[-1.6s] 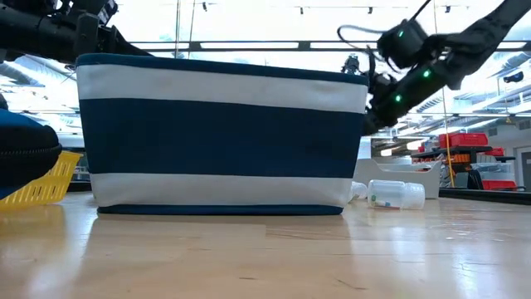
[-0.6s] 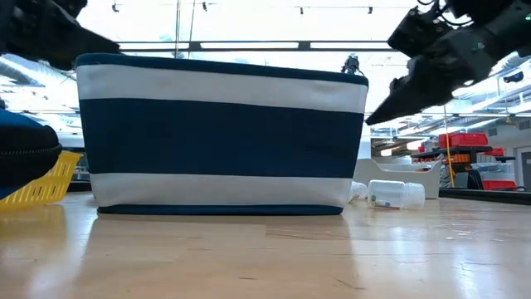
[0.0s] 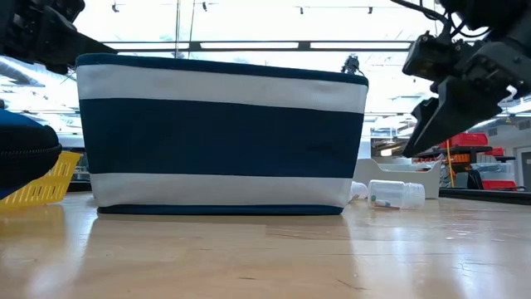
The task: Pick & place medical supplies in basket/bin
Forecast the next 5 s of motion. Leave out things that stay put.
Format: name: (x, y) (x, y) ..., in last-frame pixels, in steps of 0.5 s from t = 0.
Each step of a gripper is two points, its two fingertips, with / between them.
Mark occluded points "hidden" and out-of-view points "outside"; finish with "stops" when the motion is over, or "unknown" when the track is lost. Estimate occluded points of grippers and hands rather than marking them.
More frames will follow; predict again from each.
clear pill bottle with white cap: (397, 195) (397, 195) (396, 195) (395, 194) (394, 193) (399, 149) (341, 61) (273, 24) (259, 30) (267, 60) (275, 68)
robot's left gripper: (136, 68)/(119, 58) (136, 68)/(120, 58) (137, 69)/(121, 59) (137, 68)/(122, 59) (137, 68)/(122, 59) (137, 69)/(121, 59) (142, 25)/(123, 6) (173, 16)/outside (200, 28)/(192, 10) (240, 64)/(235, 44) (262, 80)/(258, 59)
robot's right gripper: (412, 141)/(401, 146) (414, 171)/(404, 173) (407, 184)/(396, 184) (405, 195)/(398, 194) (408, 191)/(402, 191) (410, 142)/(410, 138) (330, 69)/(332, 66) (277, 26)/(278, 29) (260, 40)/(260, 43) (279, 70)/(275, 72) (286, 79)/(282, 80)

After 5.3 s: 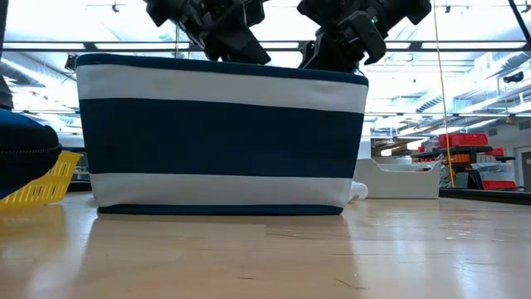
clear pill bottle with white cap: hidden hidden hidden hidden hidden hidden (279, 70) (279, 40) (235, 16) (173, 31) hidden
robot's left gripper: (268, 85)/(264, 66) (272, 109)/(269, 92) (275, 103)/(273, 90) (273, 106)/(272, 98) (277, 101)/(277, 95) (260, 104)/(259, 99) (271, 82)/(270, 77) (292, 63)/(290, 57) (243, 27)/(239, 17) (172, 56)/(161, 44) (115, 101)/(103, 88)
robot's right gripper: (288, 81)/(284, 82) (287, 80)/(282, 81) (286, 80)/(282, 81) (287, 82)/(283, 82) (276, 68)/(272, 69) (274, 64)/(272, 63) outside outside outside/(390, 8) outside/(392, 16) (404, 11)/(388, 27)

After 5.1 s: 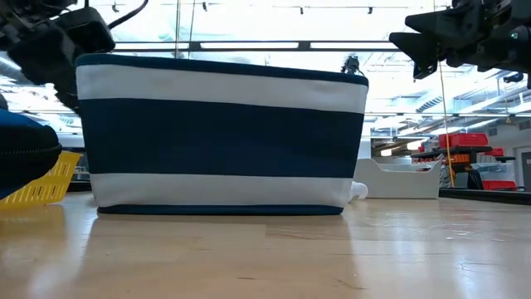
navy and white striped fabric bin: (221, 135) (220, 135) (220, 135) (220, 135) (220, 135) (220, 135) (220, 135) (220, 135) (220, 135) (220, 135) (207, 133)
robot's left gripper: (100, 109)/(87, 96) (53, 75)/(30, 54) outside outside outside outside (87, 108)/(61, 90) (152, 39)/(151, 24) (161, 28)/(160, 19) (169, 36)/(168, 25) (169, 36)/(168, 25)
robot's right gripper: (404, 11)/(388, 27) (403, 12)/(388, 28) (402, 14)/(388, 29) (401, 15)/(387, 30) (399, 23)/(386, 38) (387, 69)/(382, 79) (376, 116)/(375, 118) (361, 160)/(357, 153) (363, 169)/(351, 162) (350, 195)/(334, 185) (357, 198)/(349, 193)

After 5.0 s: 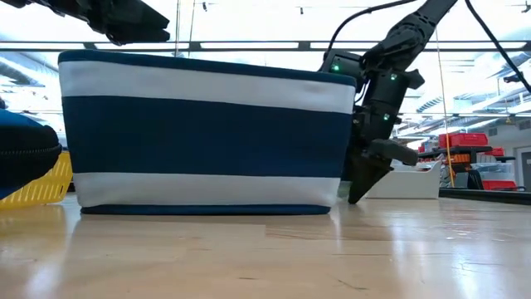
small bottle with green label: (338, 191) (376, 193) (386, 137) (339, 46) (307, 6) (292, 7) (290, 2) (290, 1) (286, 0) (283, 0) (281, 5)
robot's left gripper: (169, 36)/(168, 25) (171, 36)/(169, 25) (174, 25)/(169, 12) outside outside outside outside outside outside outside outside
robot's right gripper: (357, 198)/(349, 193) (401, 201)/(393, 197) (407, 148)/(400, 147) (318, 22)/(317, 25) outside outside outside outside outside outside (282, 10)/(281, 19)

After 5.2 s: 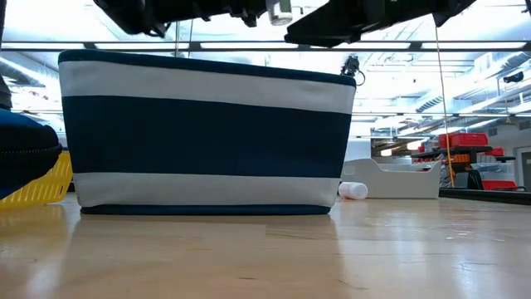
small bottle with green label: (280, 8) (226, 23) (152, 47) (78, 70) (38, 87) hidden hidden hidden hidden hidden hidden
robot's left gripper: outside (246, 7)/outside (172, 54)/(168, 48) (122, 72)/(112, 65) (85, 95)/(70, 87) (81, 127)/(65, 121) (88, 127)/(58, 113) (112, 61)/(93, 45) (133, 39)/(117, 21) (136, 41)/(121, 25) (136, 41)/(121, 25)
robot's right gripper: (286, 22)/(284, 30) (291, 27)/(287, 34) (294, 29)/(289, 37) (300, 23)/(293, 34) (303, 25)/(295, 37) (303, 27)/(296, 38) (303, 39)/(299, 47) (335, 117)/(340, 112) (345, 166)/(351, 162) (344, 178)/(351, 177) (354, 183)/(356, 181)

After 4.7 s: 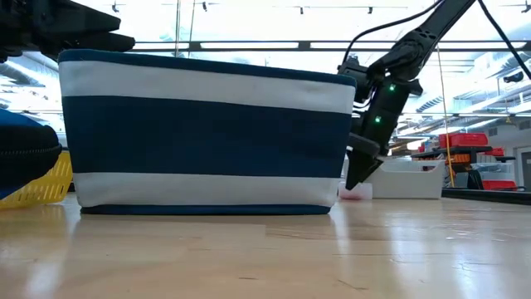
white pill bottle: (354, 191) (347, 191) (354, 192) (358, 192) (360, 192) (371, 192) (378, 192) (381, 192) (381, 184) (358, 138) (293, 67)
robot's left gripper: (136, 41)/(121, 25) (136, 41)/(121, 25) (136, 41)/(122, 26) (136, 40)/(122, 25) (136, 40)/(122, 25) (136, 39)/(122, 23) (136, 41)/(122, 26) (136, 41)/(121, 26) (136, 34)/(120, 17) (143, 32)/(129, 13) (161, 26)/(152, 6)
robot's right gripper: (348, 181)/(354, 179) (353, 182)/(354, 180) (350, 162)/(350, 162) (348, 160)/(348, 160) (353, 178)/(352, 174) (356, 178)/(357, 171) (376, 181)/(374, 172) (381, 190)/(374, 182) (379, 188)/(377, 185) (359, 130)/(358, 126) (277, 59)/(280, 57)

